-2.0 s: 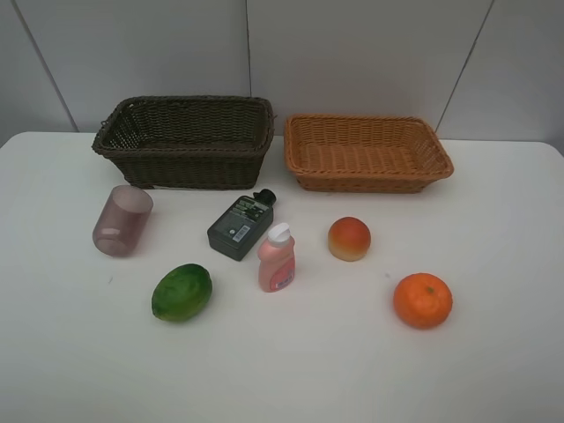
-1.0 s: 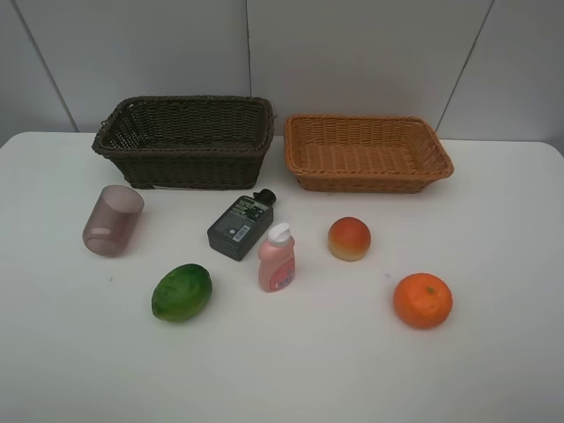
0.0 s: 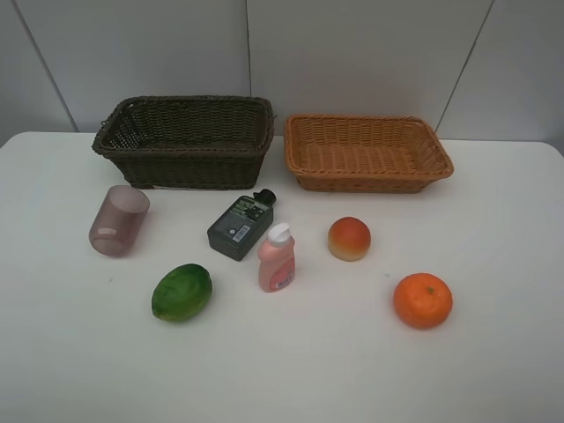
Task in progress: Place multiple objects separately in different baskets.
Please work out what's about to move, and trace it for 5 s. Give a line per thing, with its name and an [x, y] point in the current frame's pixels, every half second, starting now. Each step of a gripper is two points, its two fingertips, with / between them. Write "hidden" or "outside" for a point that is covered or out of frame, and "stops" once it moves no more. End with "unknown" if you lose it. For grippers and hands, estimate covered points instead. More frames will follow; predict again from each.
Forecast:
black robot gripper: outside outside [497, 143]/[562, 130] [405, 188]/[464, 173] [347, 217]/[401, 199] [335, 230]/[384, 209] [333, 240]/[379, 217] [326, 249]/[372, 226] [324, 257]/[370, 233] [328, 256]/[366, 235] [330, 256]/[365, 235]

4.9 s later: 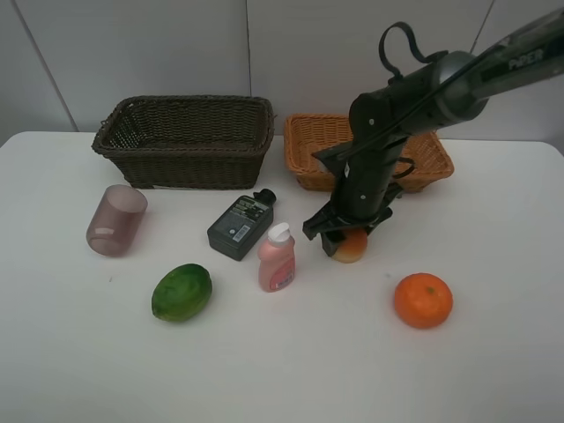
round bread bun: [347, 241] [349, 242] [356, 211] [376, 150] [384, 102] [389, 125] [388, 138] [392, 137] [397, 136] stops
black robot gripper: [330, 256]/[365, 235] [332, 256]/[367, 235] [337, 226]/[376, 204] [355, 164]/[399, 138] [363, 116]/[406, 96] [371, 135]/[408, 119] [369, 150]/[406, 134] [364, 153]/[411, 136] [378, 130]/[432, 112] [395, 168]/[453, 146] [398, 225]/[457, 197]

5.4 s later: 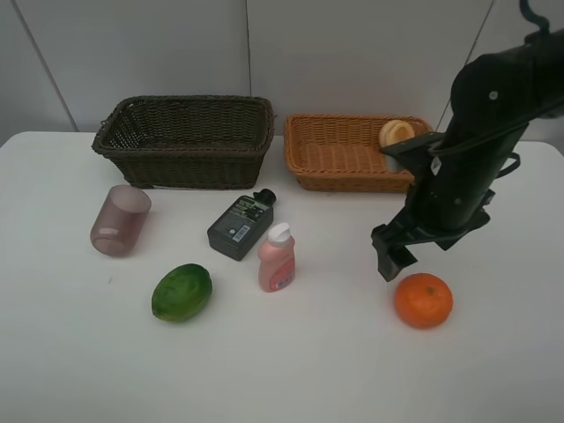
orange: [423, 300] [423, 300] [423, 300] [423, 300] [423, 300] [423, 301] [424, 303] [427, 277] [413, 206] [394, 140] [364, 117]
black robot gripper: [388, 280]/[445, 249] [389, 297]/[445, 265] [390, 301]/[446, 269] [391, 316]/[445, 282] [394, 328]/[445, 292] [399, 331]/[443, 293] [402, 330]/[442, 293] [401, 304]/[446, 268] [384, 231]/[435, 198] [365, 159]/[417, 131] [338, 133]/[385, 111]

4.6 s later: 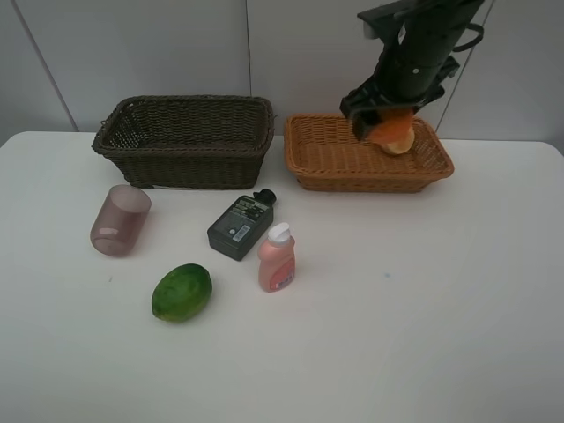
orange: [389, 123] [355, 116] [355, 130] [354, 144] [346, 151] [352, 148] stops
black robot gripper: [360, 139]/[412, 113] [331, 132]/[376, 111] [333, 145]/[376, 125] [334, 158]/[375, 138] [328, 157]/[375, 140] [328, 156]/[375, 138] [338, 147]/[384, 127] [347, 138]/[394, 115] [328, 130]/[365, 95] [290, 147]/[321, 114] [253, 163]/[277, 133]

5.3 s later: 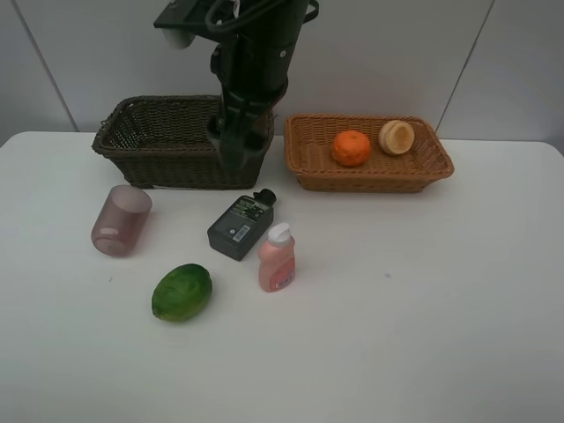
black robot gripper: [232, 173]/[253, 144] [258, 199]/[269, 164] [266, 220]/[271, 182] [248, 229]/[261, 191] [235, 231]/[265, 191] [234, 227]/[286, 176] [229, 233]/[299, 196] [247, 260]/[289, 200] [262, 269]/[272, 221] [272, 272]/[267, 229] [280, 276]/[261, 234]

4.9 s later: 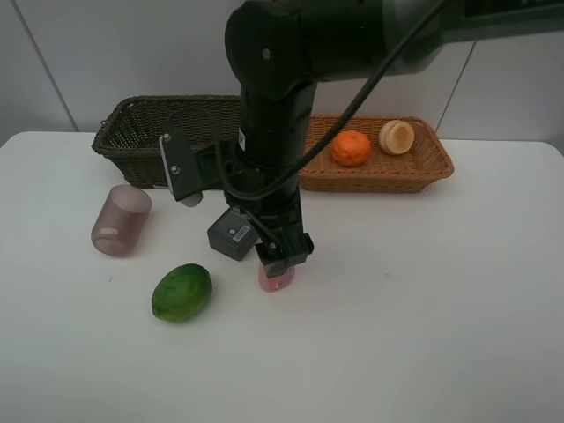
pink bottle with white cap: [277, 258] [277, 258] [277, 258] [277, 258] [277, 258] [277, 251] [276, 236] [275, 220] [269, 176] [253, 125] [238, 102]
black robot gripper: [279, 276]/[262, 234] [289, 279]/[259, 236] [288, 283]/[259, 241] [289, 284]/[259, 243] [287, 277]/[265, 248] [285, 266]/[269, 244] [284, 251]/[269, 229] [282, 235]/[269, 214] [273, 193]/[268, 171] [249, 141]/[258, 121] [227, 114]/[247, 97]

